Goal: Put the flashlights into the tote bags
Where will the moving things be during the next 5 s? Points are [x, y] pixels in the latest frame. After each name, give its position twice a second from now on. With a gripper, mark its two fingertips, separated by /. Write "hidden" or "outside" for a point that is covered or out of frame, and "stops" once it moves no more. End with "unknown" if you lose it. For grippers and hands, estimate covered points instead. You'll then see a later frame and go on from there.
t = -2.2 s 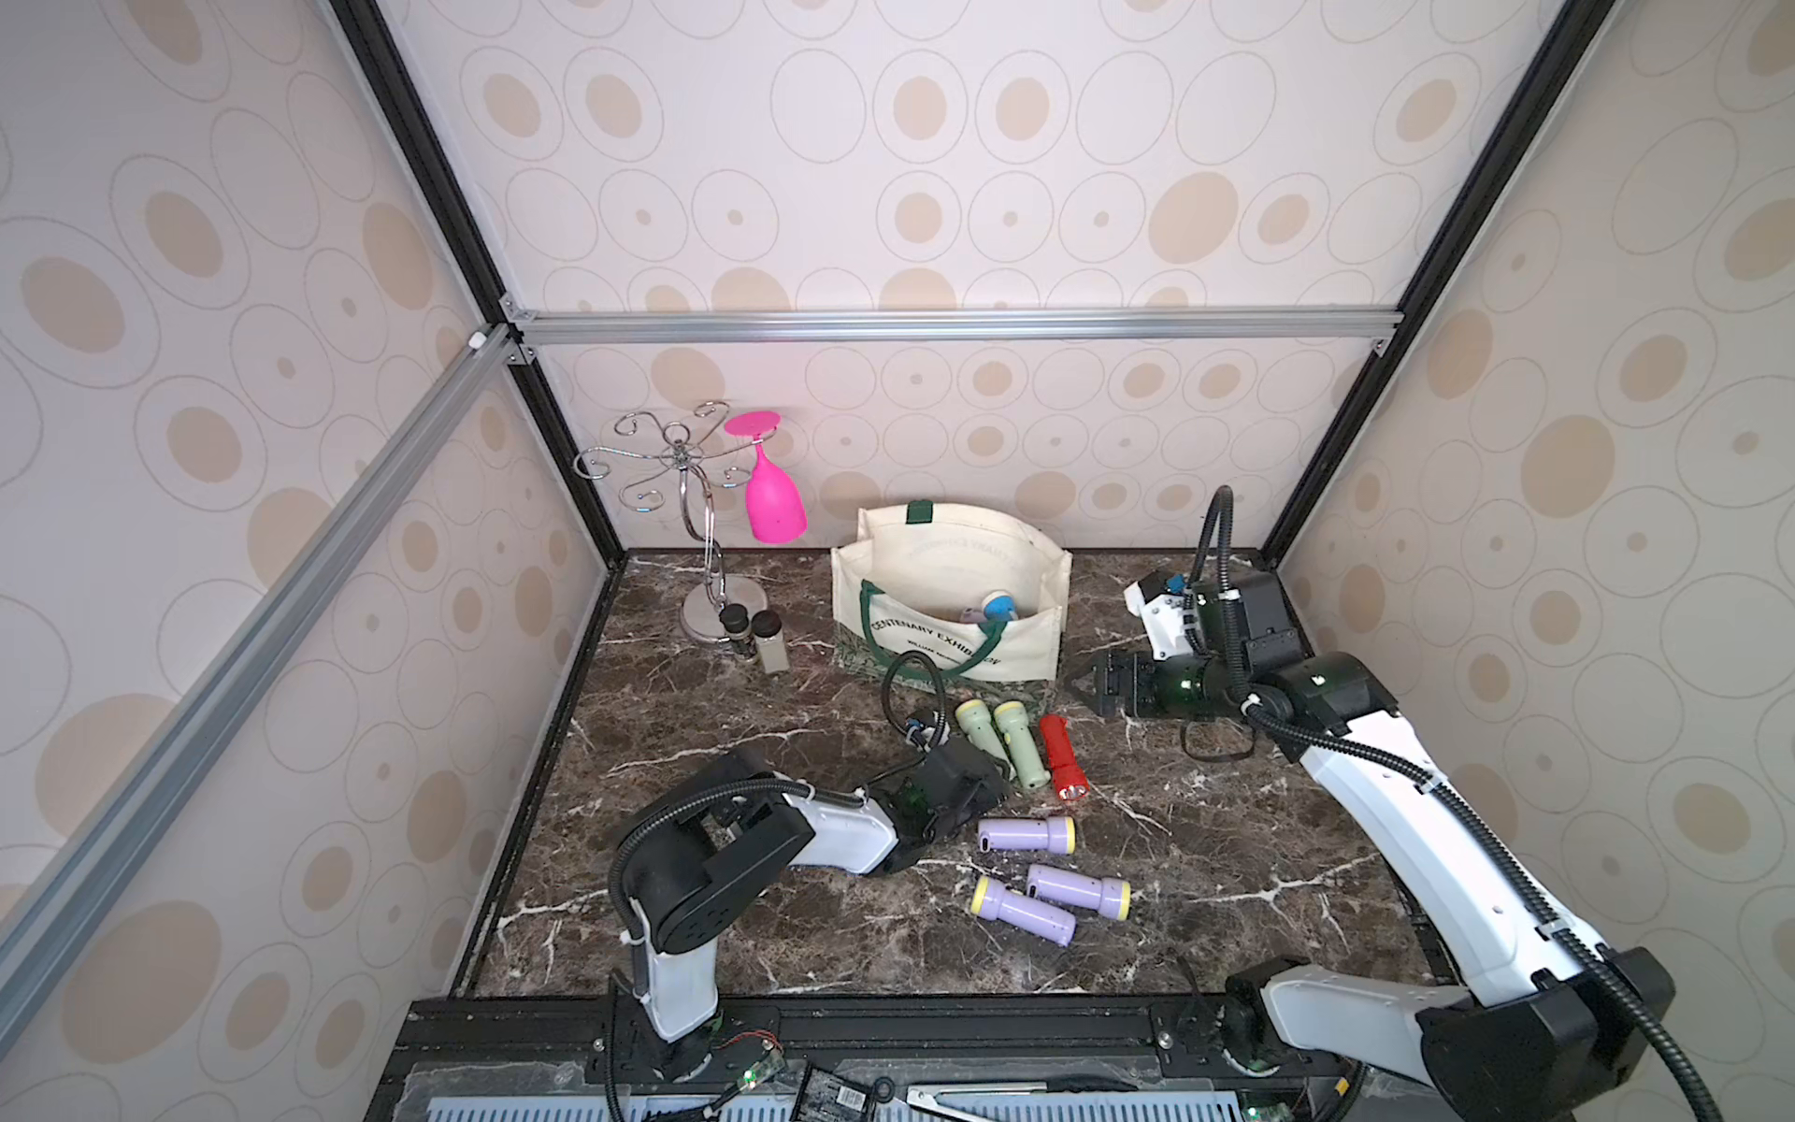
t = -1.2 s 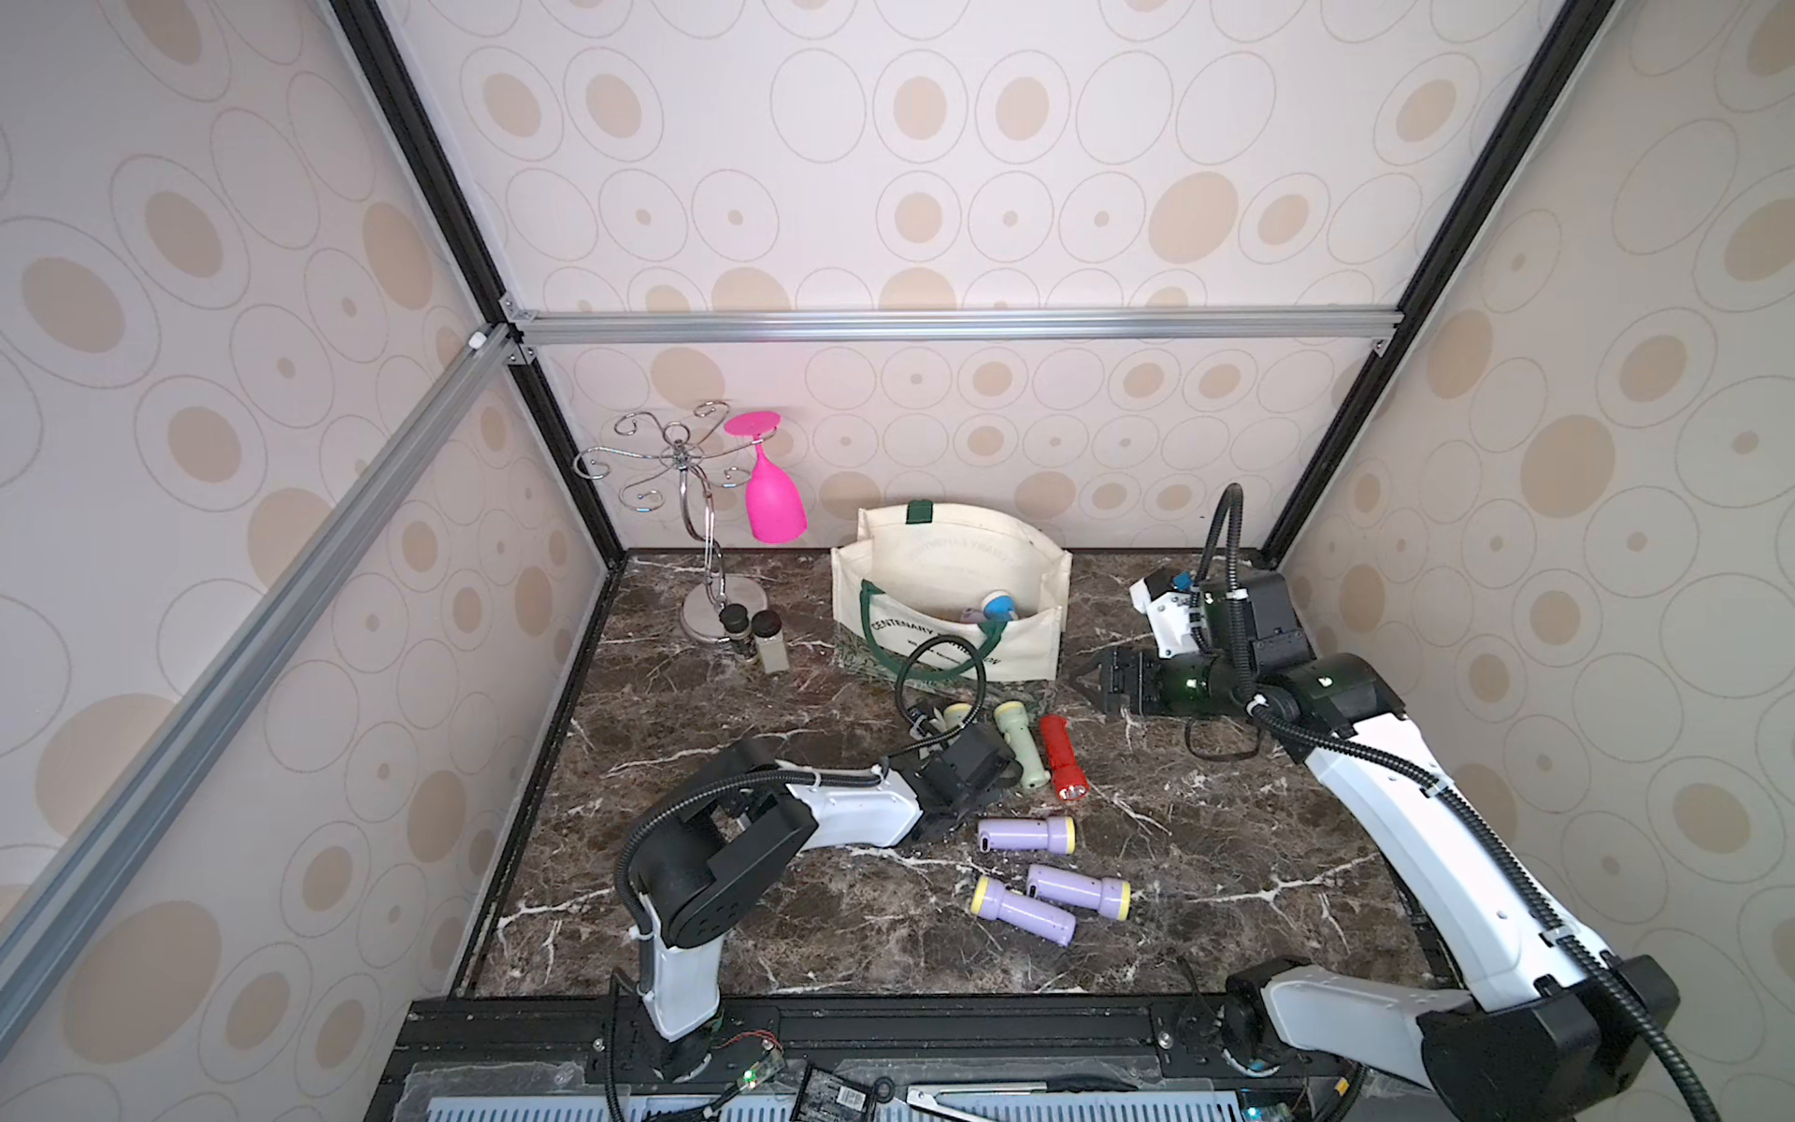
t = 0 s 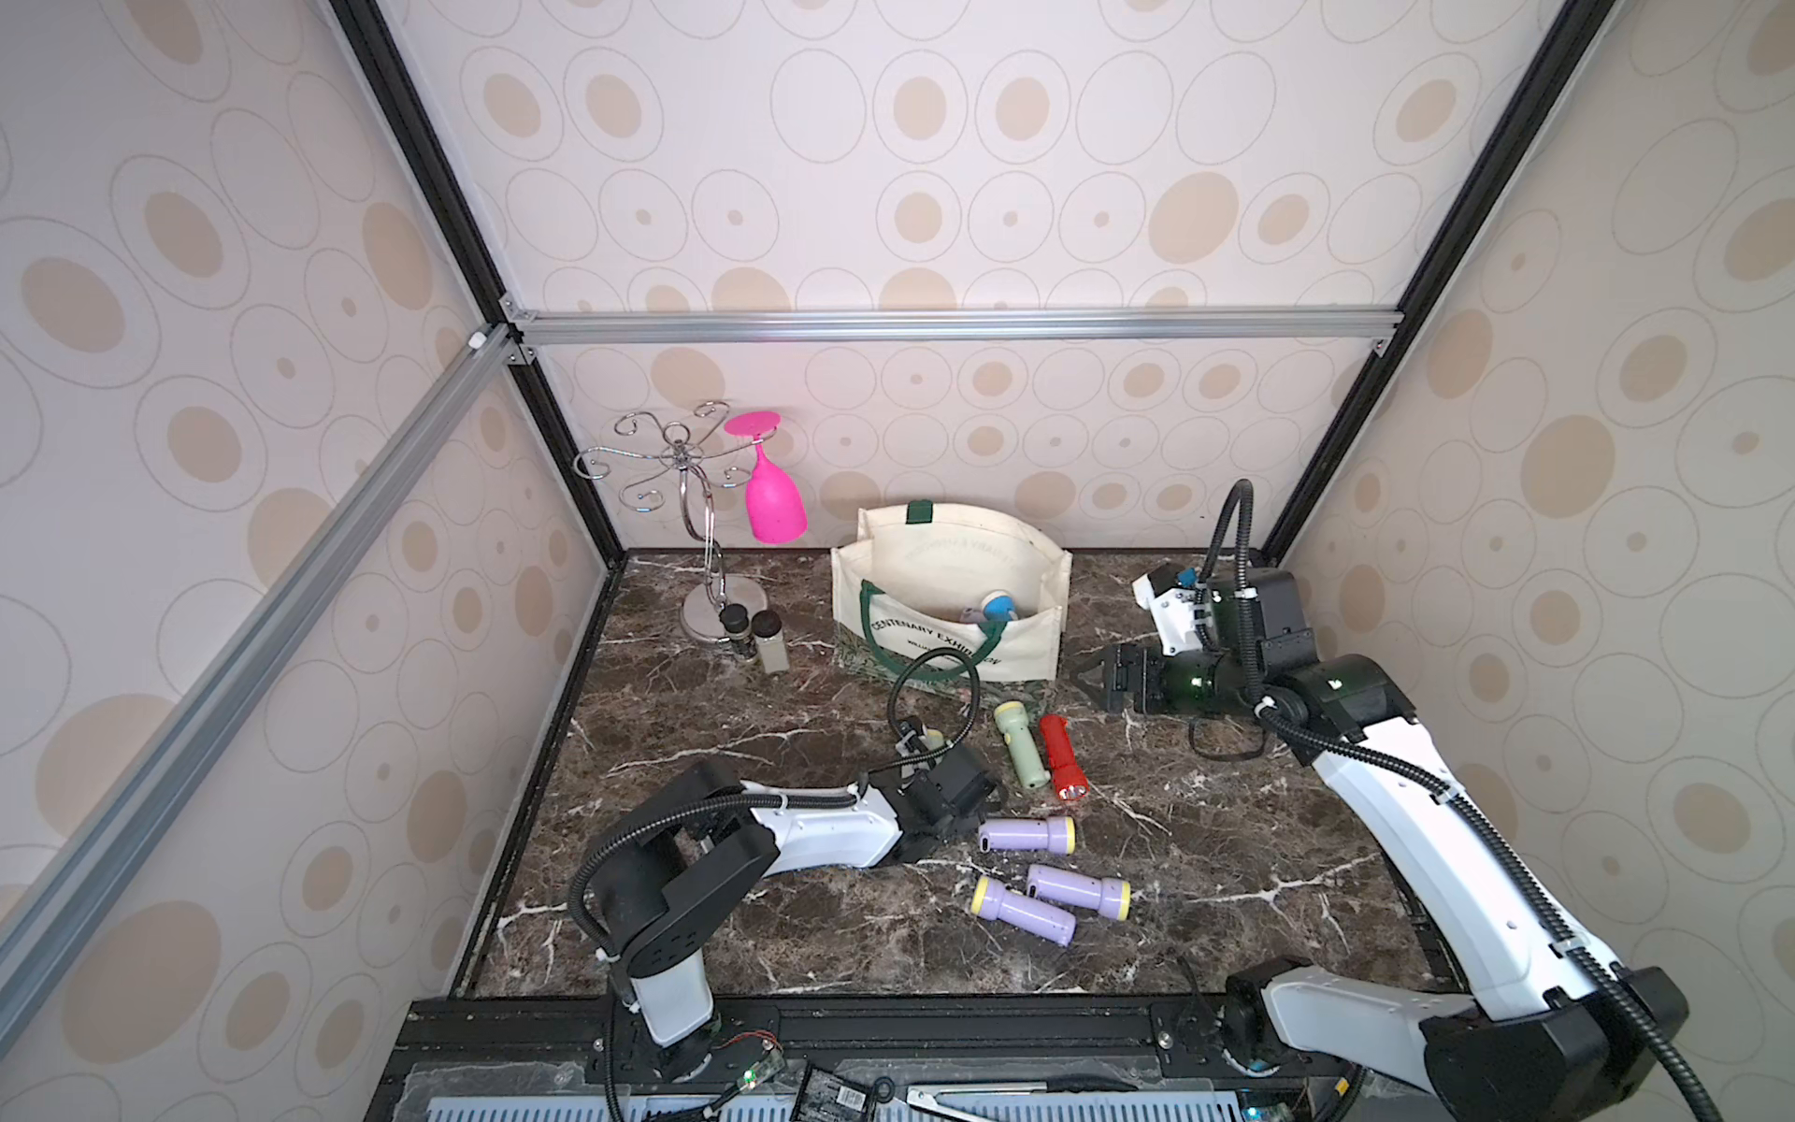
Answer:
pale green flashlight: [945, 769] [957, 756] [938, 760] [945, 725] [990, 698] [1016, 695] [1021, 693] [1016, 639] [1006, 585] [996, 583] [988, 601]
left gripper: [945, 785]/[973, 783] [956, 773]/[984, 770] [933, 779]/[961, 778] [935, 748]/[964, 748] [985, 715]/[1011, 724] [1016, 708]/[1037, 722] [1021, 705]/[1042, 721] [1009, 709]/[1027, 728] [981, 739]/[1004, 747] [974, 764]/[1002, 767] [985, 775]/[1013, 782]
right gripper: [1077, 665]/[1074, 690] [1077, 660]/[1074, 686] [1079, 657]/[1076, 681] [1056, 658]/[1055, 679] [1017, 649]/[1015, 669] [1001, 642]/[999, 660] [1001, 642]/[999, 659] [1000, 590]/[997, 605] [992, 537]/[989, 551] [982, 531]/[979, 546] [974, 542]/[971, 560]

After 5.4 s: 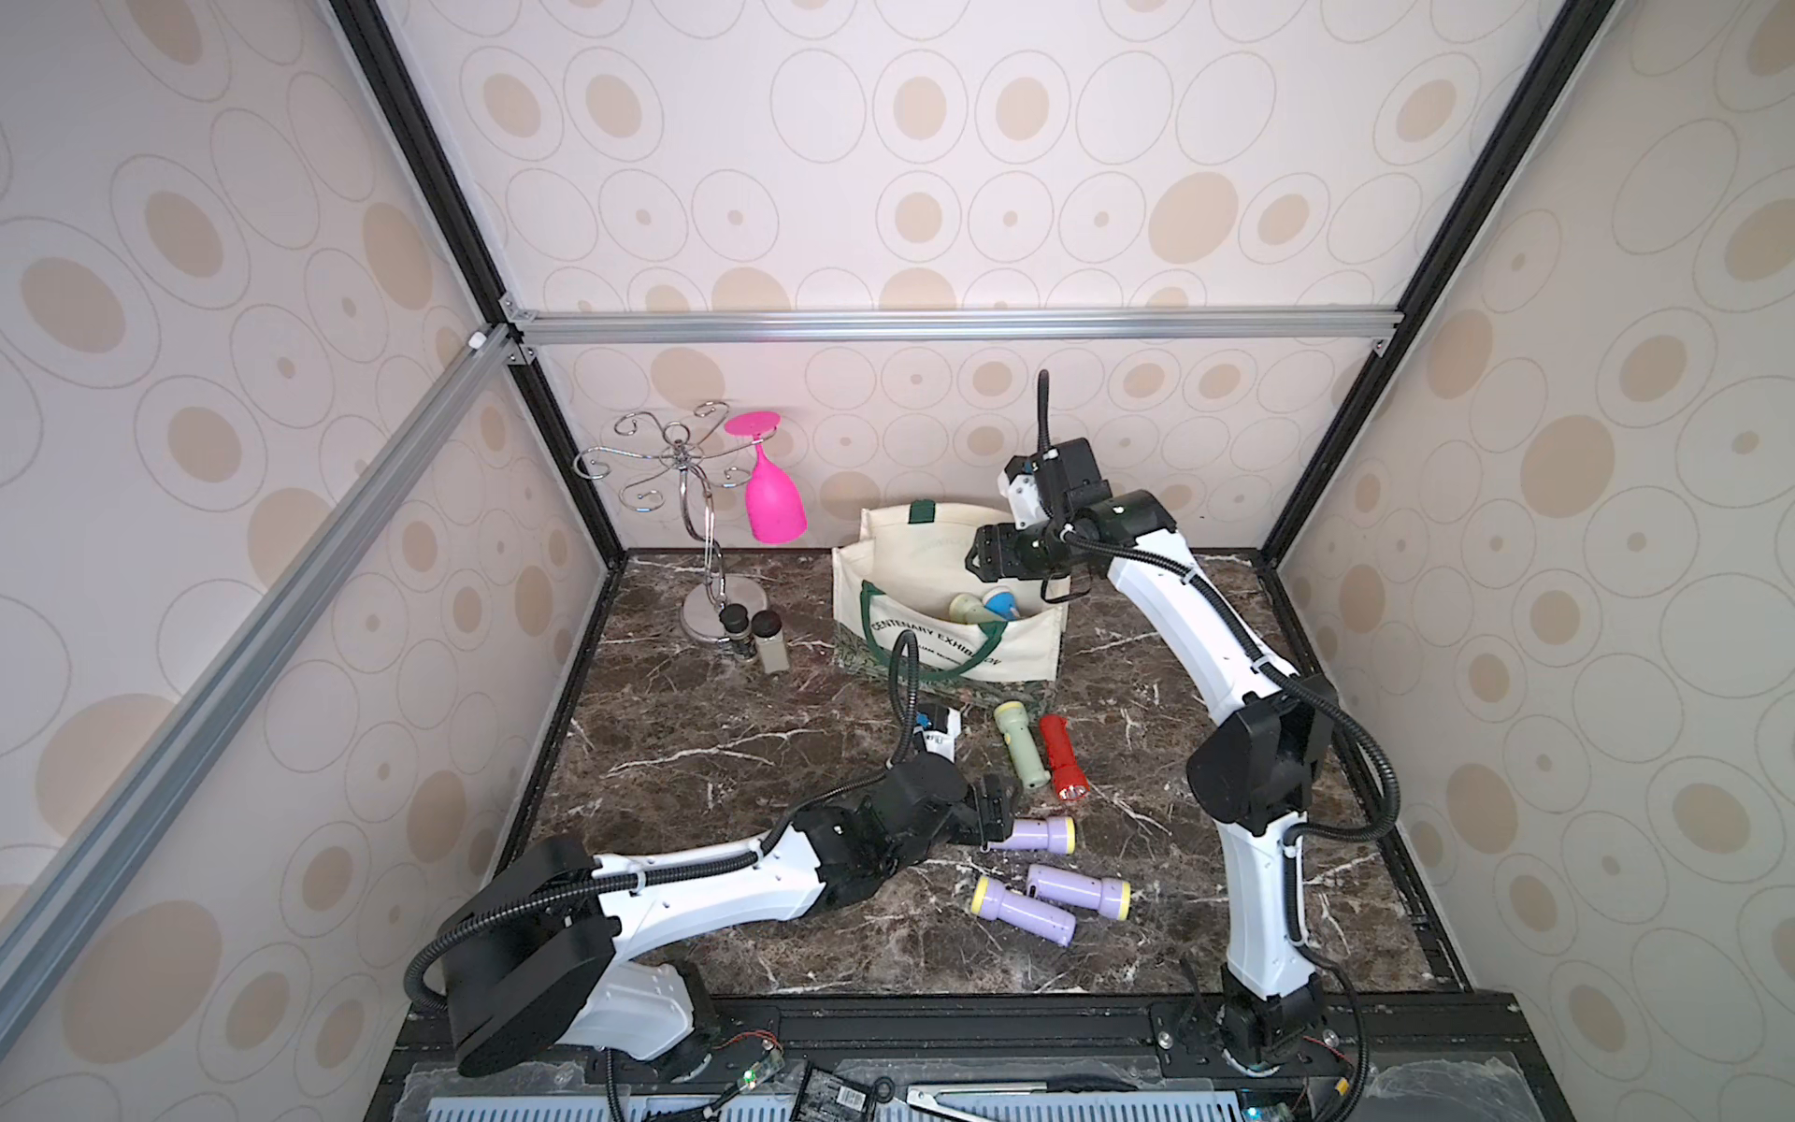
purple flashlight: [1027, 836] [1027, 836] [1027, 836] [1027, 836] hidden hidden hidden hidden [990, 748] [1023, 725] [1029, 719]
left gripper: [993, 783]/[1021, 794] [1014, 797]/[1035, 819] [1037, 813]/[1051, 845] [1043, 816]/[1051, 851] [1037, 813]/[1041, 838] [1011, 814]/[1021, 836] [983, 816]/[1001, 832] [975, 811]/[999, 821] [978, 773]/[1005, 780] [1023, 747]/[1045, 761] [1029, 741]/[1050, 755]
right gripper: [968, 550]/[965, 569] [1001, 586]/[999, 606] [1037, 624]/[1035, 646] [1061, 672]/[1058, 695] [1063, 667]/[1060, 690] [1060, 664]/[1057, 687] [1061, 662]/[1058, 684] [1061, 663]/[1058, 685] [1044, 668]/[1038, 688] [1011, 657]/[1006, 673] [1007, 660]/[1005, 674]

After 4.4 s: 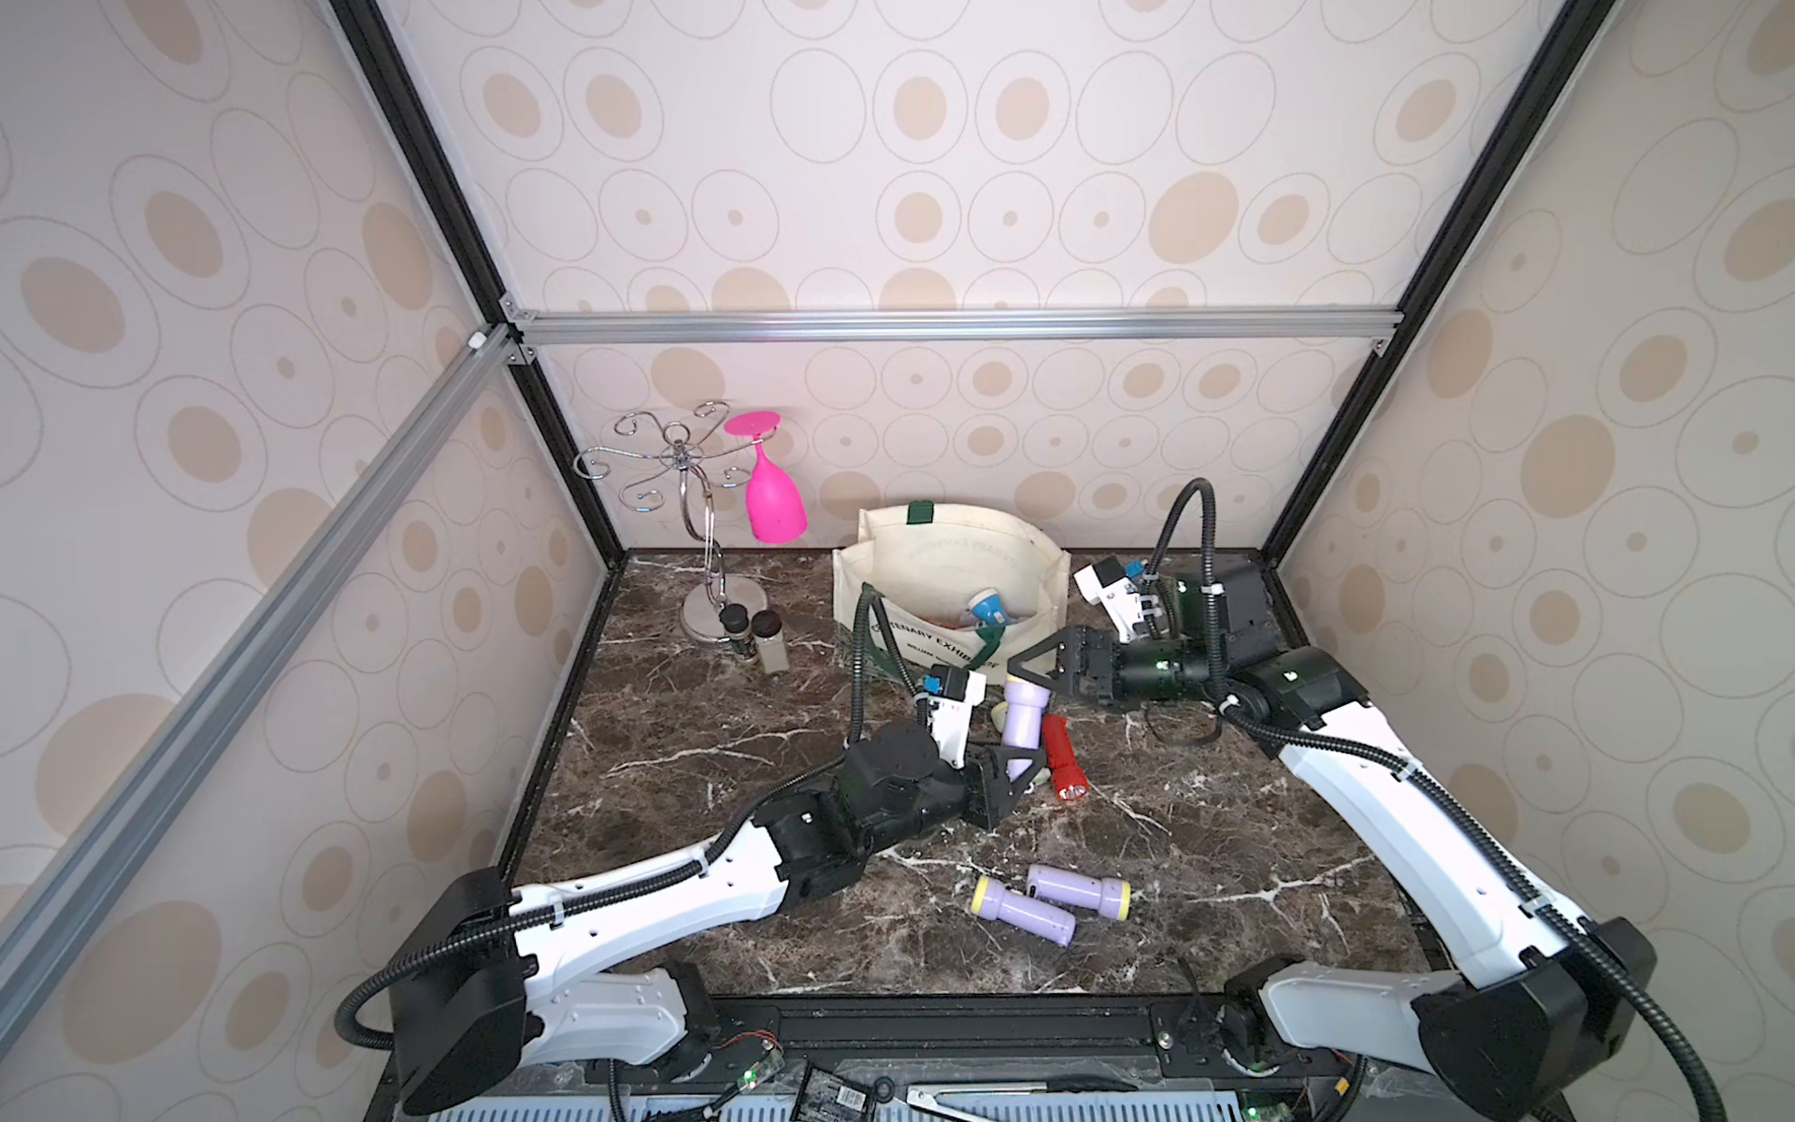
purple flashlight: [1021, 726] [1029, 718] [1029, 721] [1028, 661] [1024, 605] [1005, 574] [993, 566] [993, 582] [985, 610] [971, 622] [970, 623]
left gripper: [1021, 749]/[1043, 763] [1029, 741]/[1049, 755] [1029, 743]/[1052, 757] [1016, 751]/[1035, 762] [1002, 762]/[1020, 770] [988, 794]/[1010, 800] [991, 808]/[1014, 817] [995, 813]/[1023, 822] [993, 798]/[1021, 804] [1003, 784]/[1037, 789] [1016, 769]/[1054, 777]
right gripper: [1013, 656]/[1007, 673] [1007, 659]/[1004, 673] [1010, 662]/[1007, 676] [1008, 603]/[1004, 617] [1004, 549]/[999, 563] [986, 521]/[980, 535] [978, 512]/[972, 524] [968, 545]/[965, 564] [960, 542]/[957, 561] [993, 515]/[990, 535] [1044, 585]/[1039, 605]

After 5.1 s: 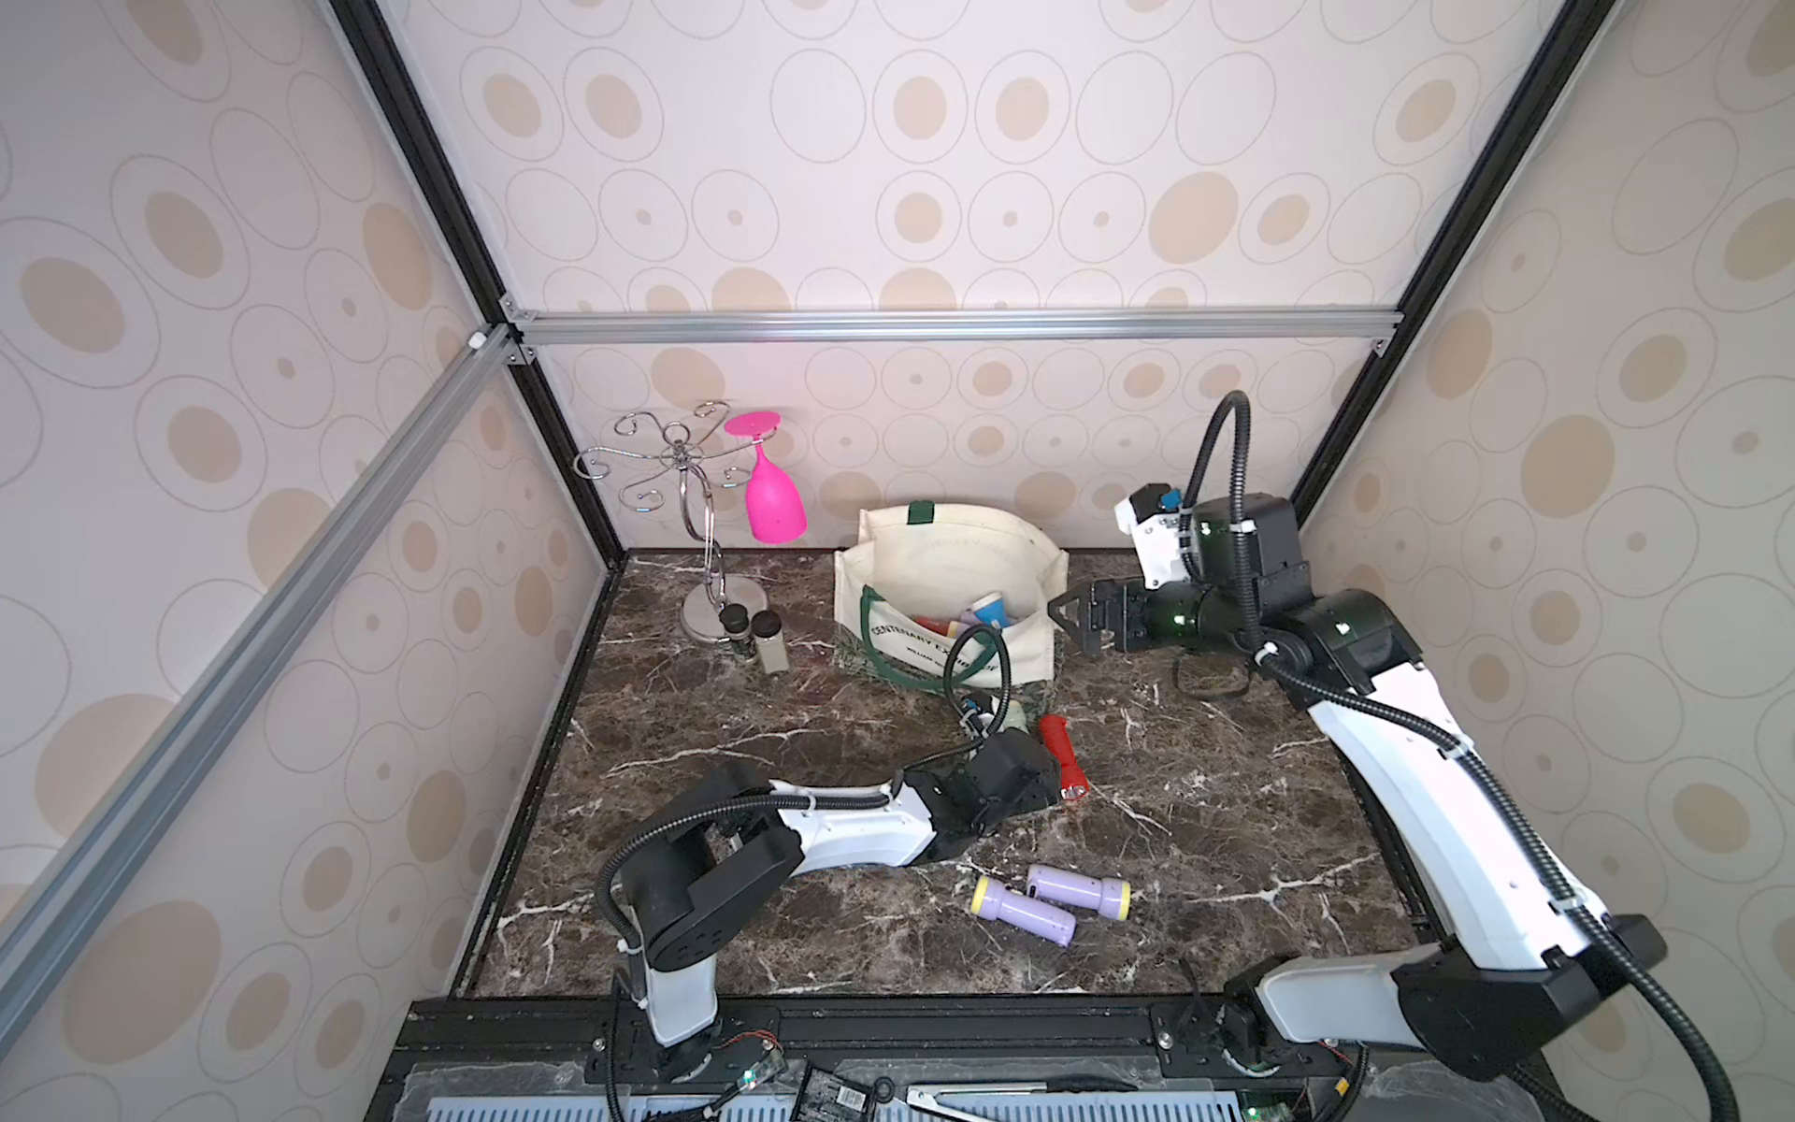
pale green flashlight: [1021, 743] hidden hidden hidden [993, 752] [989, 755] [986, 759] [985, 746] [977, 730] [1005, 711] [1007, 718]
left gripper: [1018, 766]/[1057, 774] [1011, 764]/[1048, 768] [1014, 757]/[1052, 754] [1022, 751]/[1052, 748] [1004, 762]/[1032, 759] [989, 772]/[1017, 769] [986, 776]/[1014, 773] [983, 765]/[1011, 764] [969, 753]/[997, 755] [1004, 733]/[1027, 747] [1007, 740]/[1027, 751]
right gripper: [1055, 600]/[1049, 620] [1077, 676]/[1073, 695] [1086, 698]/[1083, 718] [1088, 698]/[1085, 720] [1090, 698]/[1085, 719] [1094, 688]/[1090, 709] [1100, 670]/[1097, 693] [1096, 659]/[1090, 682] [1083, 659]/[1078, 682] [1020, 659]/[1014, 679] [984, 670]/[981, 687]

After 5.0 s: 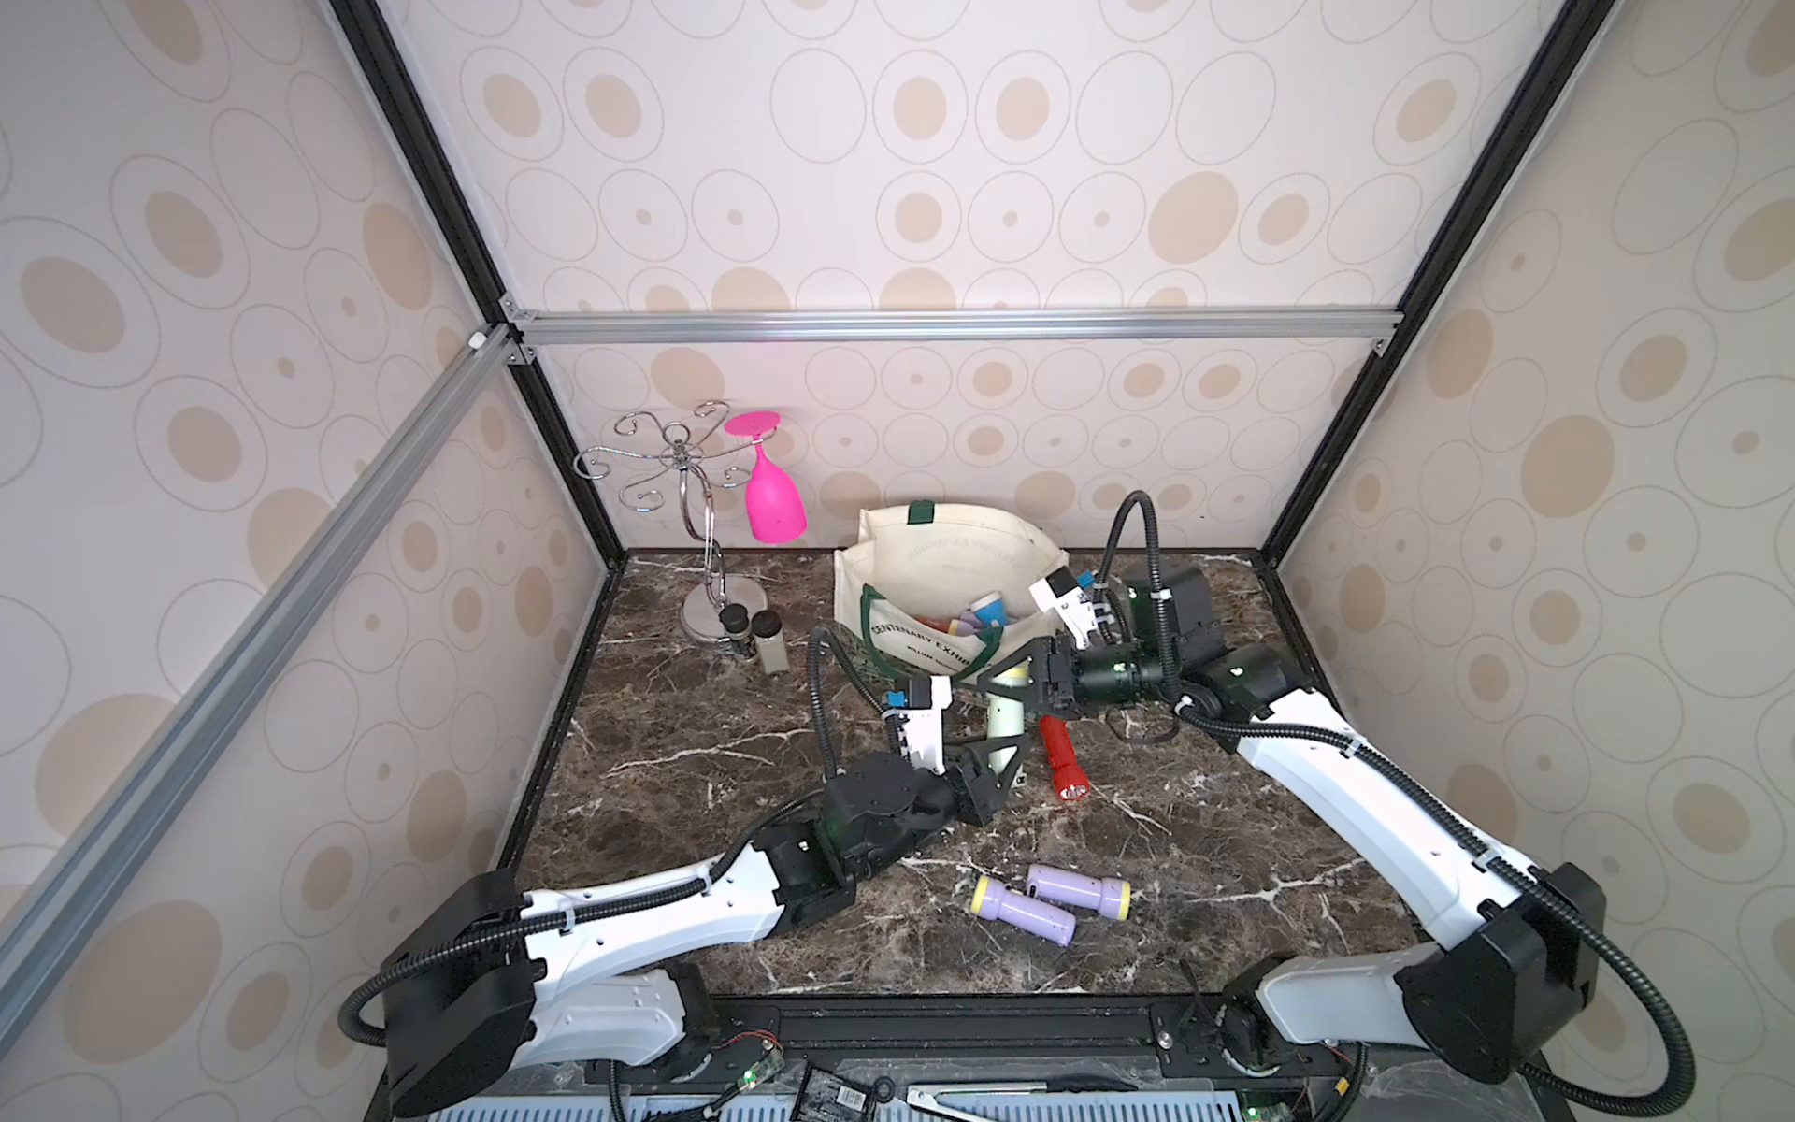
pale green flashlight: [1007, 718] [1005, 721] [1005, 674] [1002, 592] [989, 573] [984, 589] [970, 601] [935, 611] [912, 606] stops
left gripper: [1007, 741]/[1027, 752] [1006, 739]/[1022, 757] [1003, 757]/[1015, 775] [997, 785]/[1005, 799] [974, 803]/[982, 814] [970, 802]/[979, 813] [963, 804]/[975, 814] [981, 795]/[997, 803] [1029, 779]/[1049, 787] [1083, 771]/[1111, 781] [1081, 774]/[1117, 782]
right gripper: [982, 670]/[979, 687] [985, 673]/[982, 687] [983, 626]/[981, 640] [977, 546]/[974, 560] [964, 531]/[961, 545] [962, 555]/[962, 572] [954, 553]/[957, 575] [962, 543]/[965, 567] [1014, 544]/[1013, 566] [1087, 612]/[1083, 632] [1115, 648]/[1109, 669]

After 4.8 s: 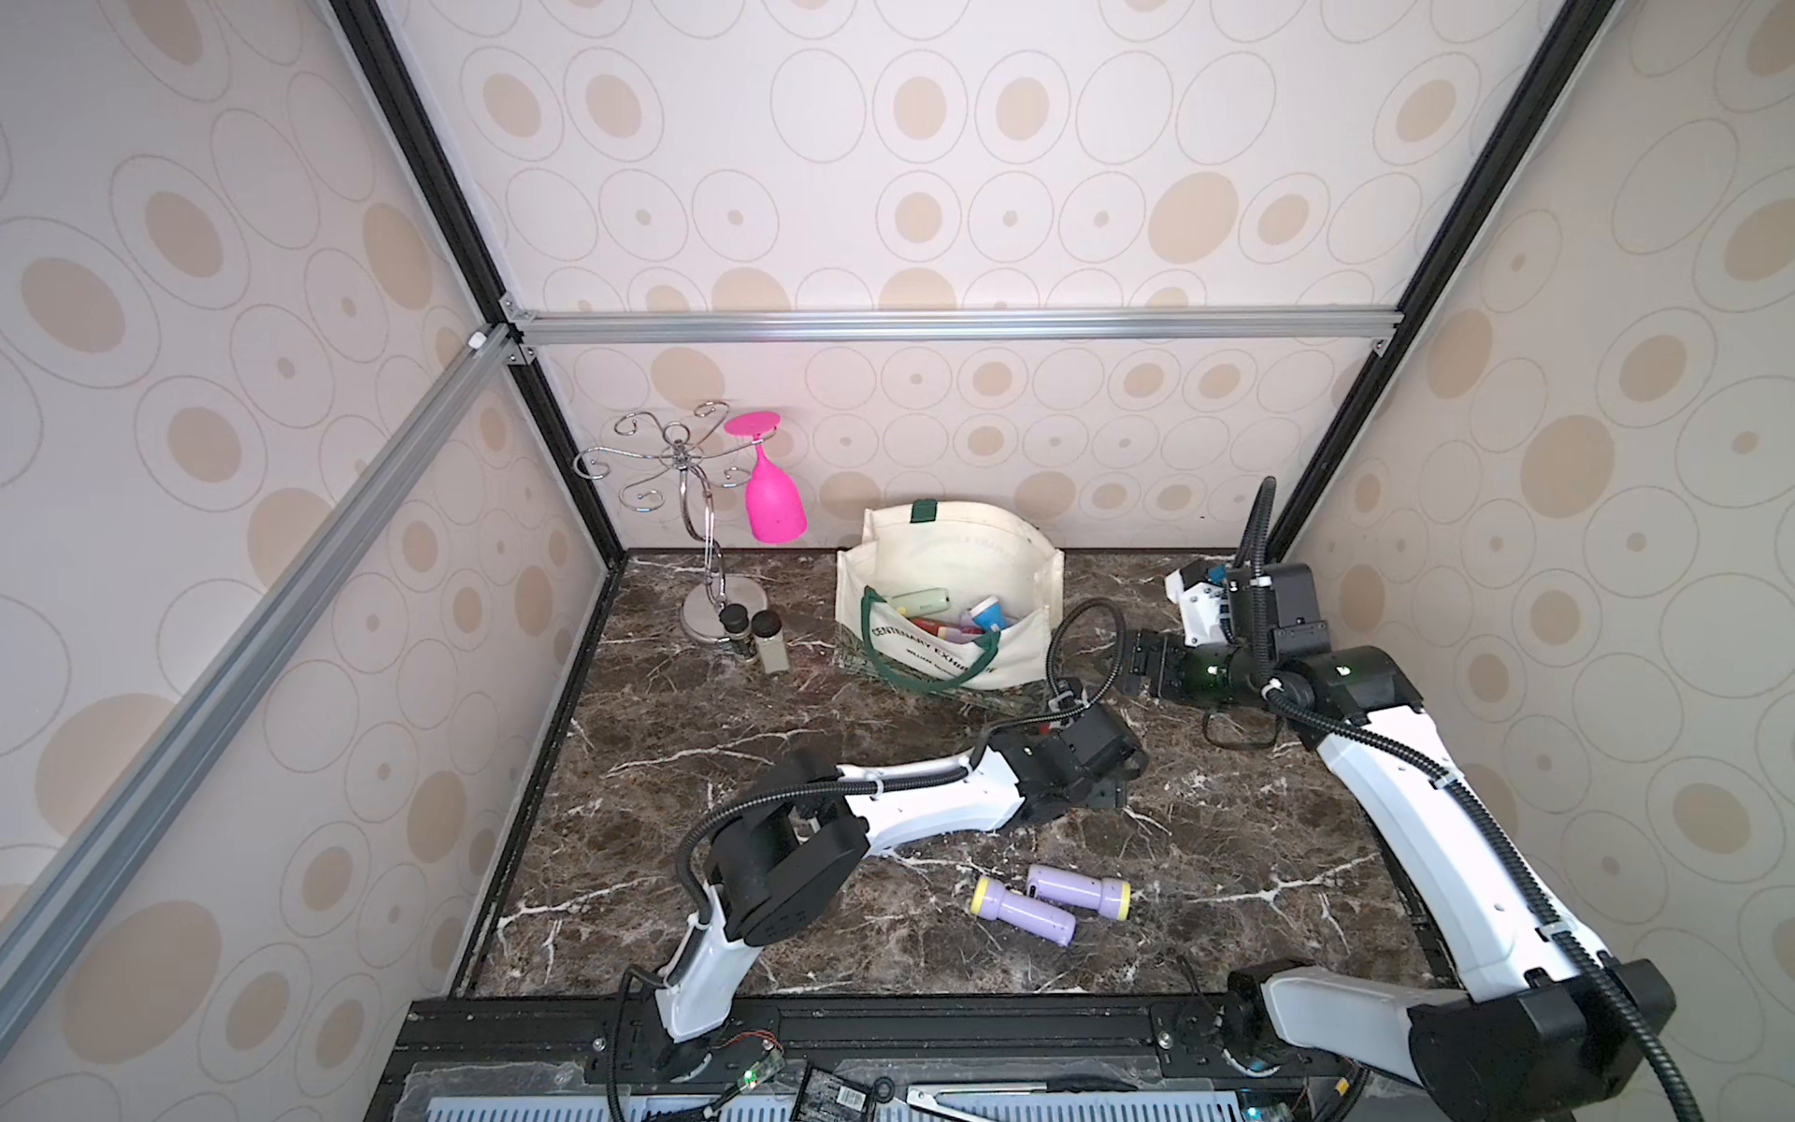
red flashlight: hidden hidden hidden hidden hidden [1088, 738] [1100, 721] [1101, 719] [1102, 713] [1102, 675] [1102, 617]
left gripper: [1097, 774]/[1130, 785] [1062, 774]/[1101, 778] [1055, 772]/[1089, 772] [1055, 771]/[1083, 771] [1039, 775]/[1067, 778] [1071, 757]/[1097, 766] [1085, 746]/[1105, 757] [1085, 743]/[1107, 757] [1082, 744]/[1105, 759] [1056, 758]/[1080, 769] [1021, 771]/[1041, 780]
right gripper: [1099, 648]/[1094, 668] [1134, 648]/[1125, 670] [1133, 648]/[1125, 670] [1128, 651]/[1122, 673] [1120, 659]/[1114, 682] [1102, 682]/[1097, 704] [1094, 676]/[1091, 695] [1096, 678]/[1095, 694] [1097, 671]/[1097, 686] [1098, 627]/[1098, 644] [1102, 569]/[1099, 586]

